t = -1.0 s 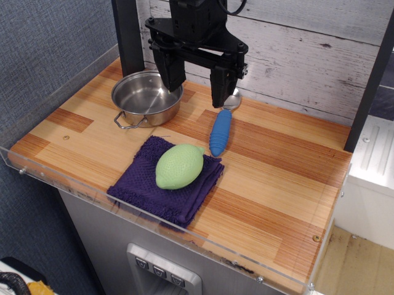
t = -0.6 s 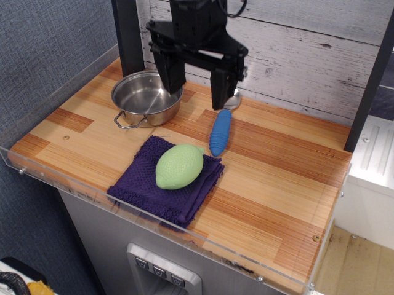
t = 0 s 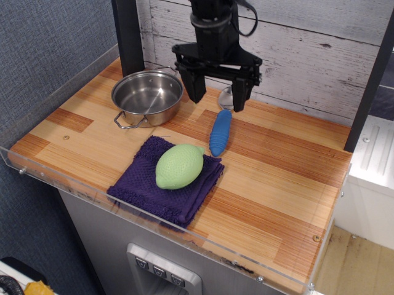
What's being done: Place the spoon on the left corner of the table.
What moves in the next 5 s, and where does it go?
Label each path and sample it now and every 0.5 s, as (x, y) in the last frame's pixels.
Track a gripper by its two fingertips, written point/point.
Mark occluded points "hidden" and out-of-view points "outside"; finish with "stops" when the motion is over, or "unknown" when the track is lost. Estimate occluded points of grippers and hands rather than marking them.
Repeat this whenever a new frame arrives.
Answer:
blue-handled metal spoon: (223, 123) (223, 123) (223, 123) (223, 124) (222, 127) (220, 91) (190, 45) (106, 54) (70, 87) (66, 104) (68, 116)
black robot gripper: (197, 101)/(238, 111) (200, 118)/(239, 128) (203, 128)/(239, 136) (207, 130)/(236, 139) (212, 135)/(230, 141) (210, 97)/(230, 103) (181, 50)/(203, 55) (96, 59)/(114, 66) (59, 91)/(76, 98) (57, 107)/(72, 114) (57, 120)/(72, 127)

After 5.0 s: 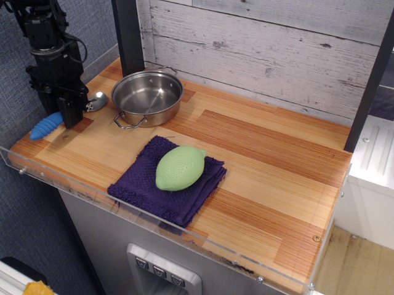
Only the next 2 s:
blue-handled metal spoon: (68, 116) (71, 128) (73, 131) stops
black robot gripper: (57, 120)/(72, 127) (56, 128)/(74, 135) (39, 103)/(72, 115) (57, 57)/(96, 71) (74, 48)/(111, 63)

